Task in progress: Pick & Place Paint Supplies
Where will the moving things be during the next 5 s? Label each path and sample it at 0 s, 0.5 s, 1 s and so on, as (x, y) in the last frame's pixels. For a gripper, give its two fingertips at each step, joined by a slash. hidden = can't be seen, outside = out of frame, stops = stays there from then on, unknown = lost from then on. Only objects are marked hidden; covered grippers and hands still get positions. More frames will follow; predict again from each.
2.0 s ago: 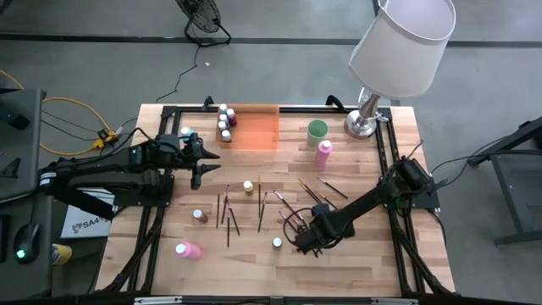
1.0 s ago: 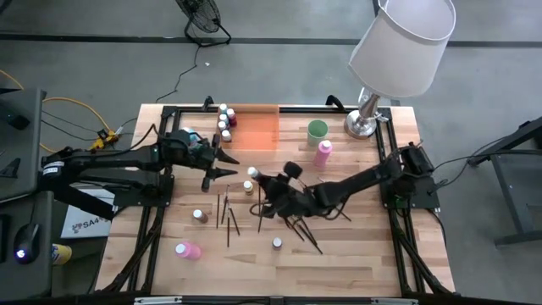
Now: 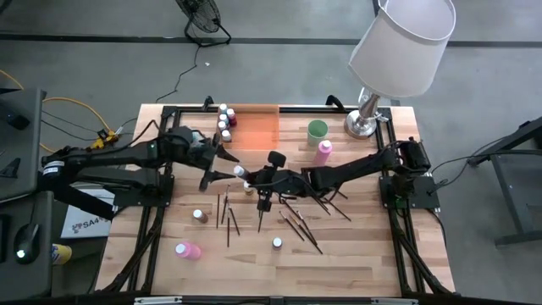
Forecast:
small brown paint bottle: (243, 174) (243, 175) (244, 175) (245, 174) (246, 171) (245, 157) (237, 131) (231, 123) stops
robot's left gripper: (239, 161)/(236, 175) (243, 161)/(239, 175) (244, 161)/(239, 175) (244, 168)/(242, 174) (244, 168)/(242, 174) (240, 147)/(240, 154) (233, 123)/(235, 128) (233, 119)/(235, 124) (229, 121)/(232, 125) (228, 119)/(232, 125) (227, 111)/(232, 118)
robot's right gripper: (248, 180)/(250, 174) (249, 182)/(251, 176) (250, 182)/(252, 176) (251, 181)/(252, 176) (250, 184)/(253, 175) (265, 185)/(272, 169) (269, 181)/(276, 167) (269, 181)/(276, 167) (269, 181)/(276, 167) (269, 182)/(276, 167) (273, 182)/(280, 168)

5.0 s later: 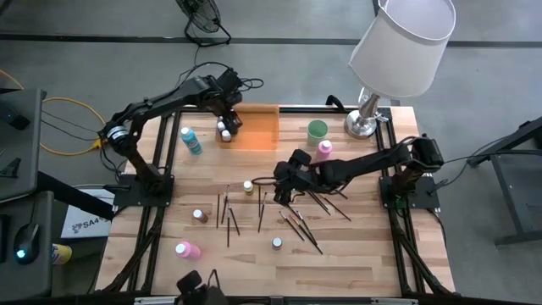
small dark red paint bottle: (277, 243) (277, 243) (277, 243) (277, 243) (277, 243) (276, 242) (273, 235) (270, 201) (269, 190) stops
robot's left gripper: (227, 111)/(232, 118) (230, 122)/(233, 130) (235, 149)/(237, 159) (238, 156)/(239, 166) (239, 156)/(239, 166) (239, 157)/(239, 167) (240, 157)/(240, 167) (251, 172)/(248, 182) (263, 171)/(261, 181) (268, 176)/(264, 191) (271, 175)/(267, 190)
robot's right gripper: (273, 182)/(280, 168) (291, 201)/(299, 187) (296, 236)/(300, 220) (287, 249)/(288, 233) (279, 253)/(280, 236) (275, 254)/(275, 241) (272, 245)/(272, 239) (269, 209)/(270, 203) (268, 197)/(269, 192) stops

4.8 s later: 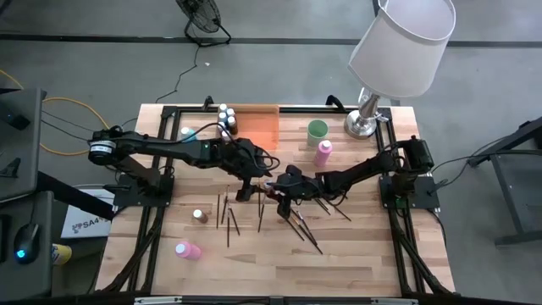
small dark red paint bottle: (269, 189) (269, 188) (269, 187) (266, 182) (262, 175) hidden hidden hidden hidden hidden (233, 132)
robot's left gripper: (272, 176)/(268, 191) (271, 177)/(268, 192) (272, 180)/(270, 188) (270, 182)/(269, 188) (265, 160)/(264, 167) (250, 129)/(252, 135) (241, 125)/(245, 130) (234, 126)/(238, 130) (231, 127)/(236, 131) (230, 124)/(239, 132) (230, 120)/(238, 130)
robot's right gripper: (268, 195)/(269, 190) (268, 196)/(269, 190) (268, 196)/(270, 190) (268, 199)/(270, 191) (274, 196)/(277, 185) (275, 194)/(278, 184) (275, 194)/(278, 184) (274, 194)/(278, 184) (274, 194)/(278, 183) (274, 195)/(278, 184) (272, 202)/(275, 191)

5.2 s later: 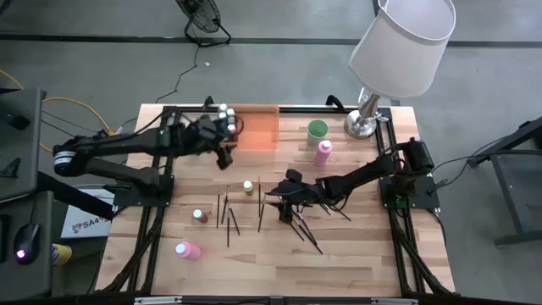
robot's left gripper: (230, 131)/(237, 143) (231, 149)/(235, 162) (231, 149)/(235, 162) (230, 149)/(235, 162) (230, 149)/(235, 162) (234, 154)/(237, 167) (243, 168)/(241, 182) (246, 171)/(245, 184) (246, 174)/(245, 180) (245, 173)/(245, 179) (244, 133)/(247, 139)
robot's right gripper: (269, 203)/(271, 192) (261, 202)/(263, 191) (252, 201)/(255, 186) (248, 198)/(250, 184) (248, 195)/(249, 187) (247, 195)/(248, 189) (248, 189)/(249, 183) (243, 187)/(244, 181) (243, 187)/(244, 181) (244, 190)/(246, 180) (257, 181)/(263, 166)

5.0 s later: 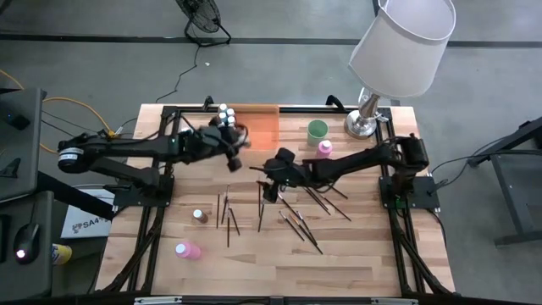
robot's left gripper: (244, 133)/(247, 139) (243, 110)/(247, 114) (239, 107)/(244, 110) (236, 108)/(241, 111) (234, 107)/(241, 111) (237, 105)/(243, 111) (224, 133)/(229, 142) (203, 173)/(206, 181) (199, 194)/(195, 203) (198, 199)/(194, 209) (199, 203)/(194, 218)
robot's right gripper: (257, 181)/(263, 166) (257, 178)/(263, 164) (257, 178)/(264, 164) (257, 178)/(264, 164) (257, 180)/(263, 166) (261, 180)/(267, 166) (290, 178)/(296, 161) (299, 185)/(304, 168) (302, 189)/(307, 172) stops

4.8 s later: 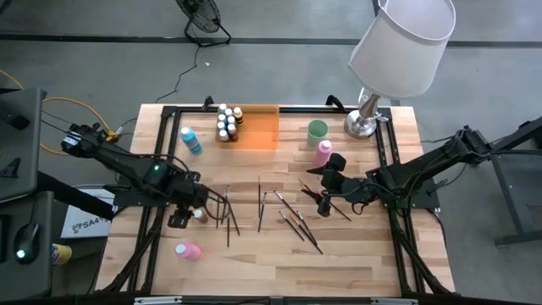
small tan paint bottle: (200, 216) (200, 216) (200, 216) (200, 216) hidden (241, 146) hidden hidden hidden hidden hidden
robot's left gripper: (198, 200)/(194, 214) (203, 203)/(198, 218) (203, 208)/(199, 220) (202, 212)/(200, 218) (215, 196)/(214, 203) (236, 146)/(236, 153) (245, 120)/(246, 126) (239, 117)/(242, 122) stops

